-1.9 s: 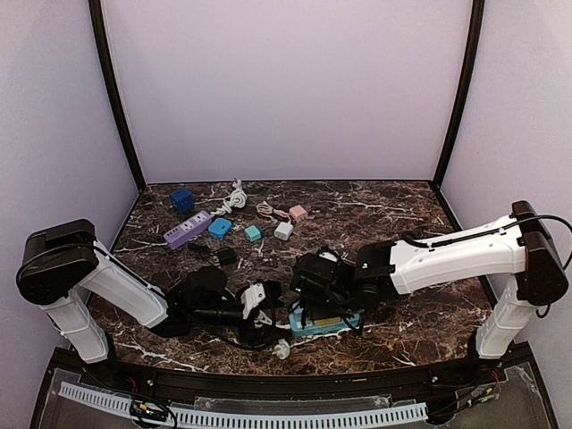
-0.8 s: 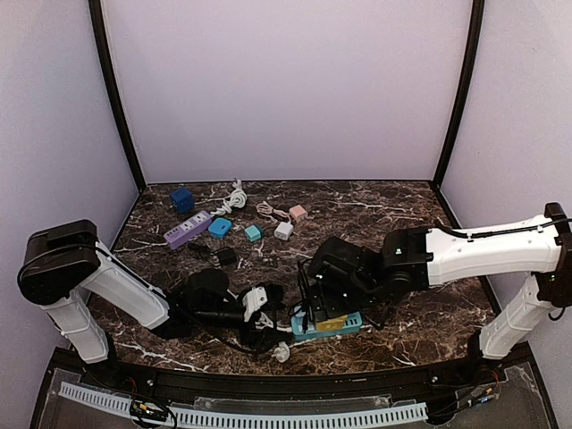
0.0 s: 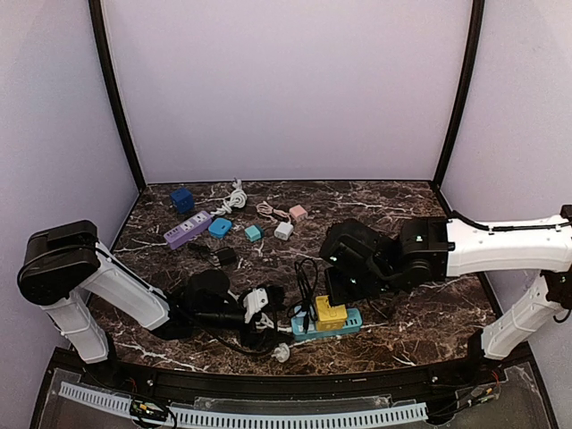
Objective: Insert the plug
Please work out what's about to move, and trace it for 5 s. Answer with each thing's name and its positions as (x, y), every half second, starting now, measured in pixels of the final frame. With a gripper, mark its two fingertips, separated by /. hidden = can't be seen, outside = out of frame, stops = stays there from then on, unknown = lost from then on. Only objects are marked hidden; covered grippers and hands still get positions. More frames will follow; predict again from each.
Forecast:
teal power strip: (326, 324) (323, 322) (323, 322) (323, 322) (323, 322) (323, 322) (322, 321) (338, 301) (387, 258) (418, 230) (423, 223)
yellow cube adapter: (330, 313) (325, 309) (326, 309) (326, 309) (326, 309) (326, 309) (325, 308) (343, 288) (392, 246) (423, 217) (426, 210)
small charger with black cable: (305, 300) (300, 298) (300, 298) (300, 298) (300, 298) (300, 298) (300, 296) (321, 272) (382, 225) (419, 199) (425, 192)
robot's left gripper: (285, 308)/(291, 335) (285, 309)/(291, 336) (285, 310)/(290, 336) (284, 312)/(289, 338) (275, 301)/(282, 331) (259, 301)/(269, 329) (257, 302)/(267, 329) (251, 295)/(264, 321) (243, 286)/(259, 309) (239, 281)/(256, 303) (244, 263)/(260, 290)
robot's right gripper: (332, 286)/(333, 285) (325, 300)/(325, 300) (312, 278)/(312, 278) (317, 296)/(317, 296) (329, 281)/(348, 247) (329, 321)/(319, 283) (324, 314)/(317, 293) (332, 299)/(332, 277) (392, 242)/(405, 231) (418, 203)/(434, 200) (424, 195)/(453, 189)

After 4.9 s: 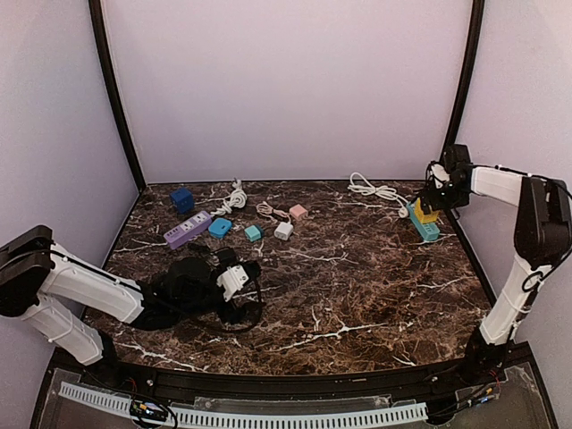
purple power strip: (188, 230) (188, 230) (188, 230) (190, 231) (197, 190) (254, 211) (311, 285) (307, 313) stops
flat light blue adapter: (220, 227) (220, 227) (220, 227) (228, 232) (233, 235) (233, 235) (233, 235) hidden (233, 235) stops
robot's left gripper: (245, 273)/(261, 299) (226, 218)/(234, 243) (179, 210)/(190, 233) (183, 231)/(190, 242) (183, 201)/(190, 207) (275, 184)/(279, 197) (301, 298)/(304, 310) (297, 304)/(301, 334) (284, 259)/(289, 289) (241, 236)/(251, 267) (208, 236)/(225, 260)
robot's right gripper: (422, 207)/(450, 201) (400, 197)/(430, 191) (371, 220)/(402, 212) (359, 230)/(390, 220) (353, 230)/(384, 218) (392, 195)/(427, 194) (399, 211)/(433, 213) (386, 225)/(420, 226) (376, 273)/(401, 276) (369, 324)/(383, 323) (370, 324)/(385, 322)

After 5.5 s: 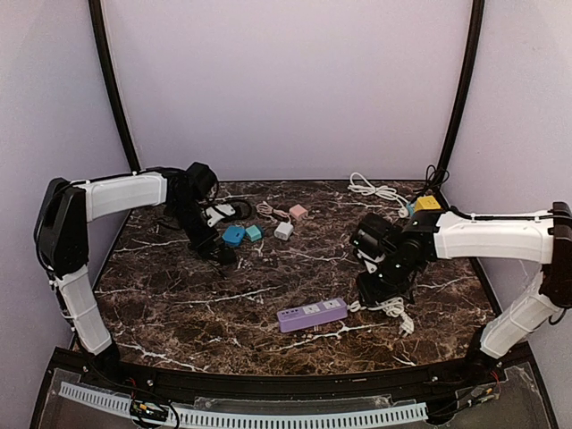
dark blue cube adapter: hidden hidden hidden (182, 199) (182, 199) (182, 199) (182, 200) (185, 201) (188, 202) (231, 158) (278, 157)
robot's left gripper: (208, 240)/(220, 258) (216, 247)/(225, 264) (232, 228)/(242, 243) (243, 222)/(256, 236) (194, 181)/(216, 194) (176, 189)/(197, 205) (171, 187)/(191, 203) (175, 195)/(192, 210) (183, 200)/(194, 206) (236, 130)/(244, 147) (281, 144)/(285, 173)
robot's right gripper: (362, 302)/(380, 295) (357, 292)/(377, 285) (355, 290)/(376, 283) (353, 287)/(375, 280) (352, 288)/(375, 280) (349, 291)/(375, 282) (347, 294)/(373, 285) (340, 292)/(367, 284) (336, 288)/(363, 279) (351, 203)/(375, 203) (311, 174)/(333, 177)

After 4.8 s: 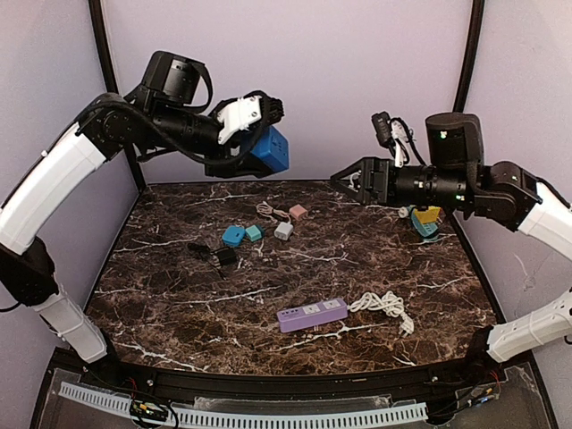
purple power strip: (312, 315) (312, 315) (312, 315) (312, 315) (312, 315) (312, 315) (312, 315) (312, 315) (308, 317) (303, 321) (301, 321)
dark blue cube adapter: (267, 151) (296, 165) (296, 163) (299, 169) (319, 188) (342, 209) (345, 226) (347, 239) (347, 254) (342, 270) (330, 276)
robot's left gripper: (264, 136)/(268, 164) (292, 146)/(297, 175) (292, 143)/(298, 172) (292, 144)/(298, 172) (286, 153)/(292, 205) (256, 221)/(251, 273) (249, 257)/(250, 296) (277, 289)/(287, 315) (282, 313)/(289, 330) (274, 316)/(275, 330) (270, 311)/(270, 326)
robot's right gripper: (331, 181)/(354, 184) (304, 148)/(328, 154) (287, 160)/(313, 166) (283, 160)/(299, 167) (309, 186)/(318, 180) (354, 233)/(345, 204) (344, 244)/(343, 218) (349, 256)/(353, 232) (346, 261)/(350, 238) (343, 278)/(345, 256) (325, 298)/(333, 280)

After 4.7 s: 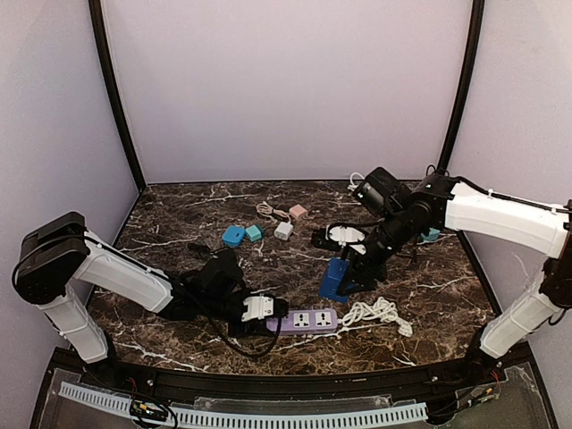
dark blue cube adapter: (338, 280) (326, 274) (314, 269) (305, 265) (307, 269) (310, 295) (309, 302) (322, 285) (327, 289) (327, 300) (332, 303)
robot's left gripper: (273, 314)/(272, 329) (267, 311)/(268, 330) (277, 265)/(285, 304) (292, 257)/(299, 282) (292, 261)/(299, 282) (300, 292)/(297, 313) (299, 291)/(297, 312) (280, 285)/(284, 323) (264, 296)/(268, 325) (269, 322)/(269, 326) (266, 314)/(269, 333)
robot's right gripper: (339, 293)/(340, 271) (319, 285)/(335, 273) (305, 270)/(325, 272) (295, 266)/(315, 270) (292, 266)/(319, 263) (319, 300)/(322, 264) (306, 314)/(310, 288) (314, 285)/(331, 275) (329, 291)/(353, 290) (313, 299)/(338, 297) (319, 302)/(345, 301)

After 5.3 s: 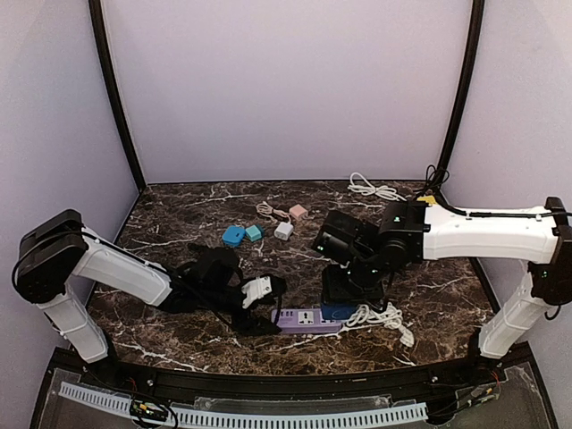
purple power strip: (307, 321) (308, 328) (310, 335) stops
dark blue cube adapter: (338, 303) (340, 310) (338, 319) (337, 321) (335, 322) stops
robot's left gripper: (274, 303)/(278, 328) (281, 324)/(281, 337) (282, 330)/(284, 344) (282, 330)/(285, 344) (282, 330)/(285, 344) (282, 330)/(285, 344) (281, 330)/(284, 344) (280, 329)/(283, 343) (281, 308)/(285, 348) (225, 197)/(244, 211) (222, 215)/(241, 226)
robot's right gripper: (325, 299)/(352, 299) (328, 302)/(355, 302) (329, 318)/(355, 316) (326, 316)/(352, 313) (323, 322)/(349, 318) (325, 328)/(351, 324) (324, 330)/(349, 324) (310, 329)/(353, 318) (328, 262)/(373, 258) (341, 235)/(382, 233) (327, 252)/(368, 246)

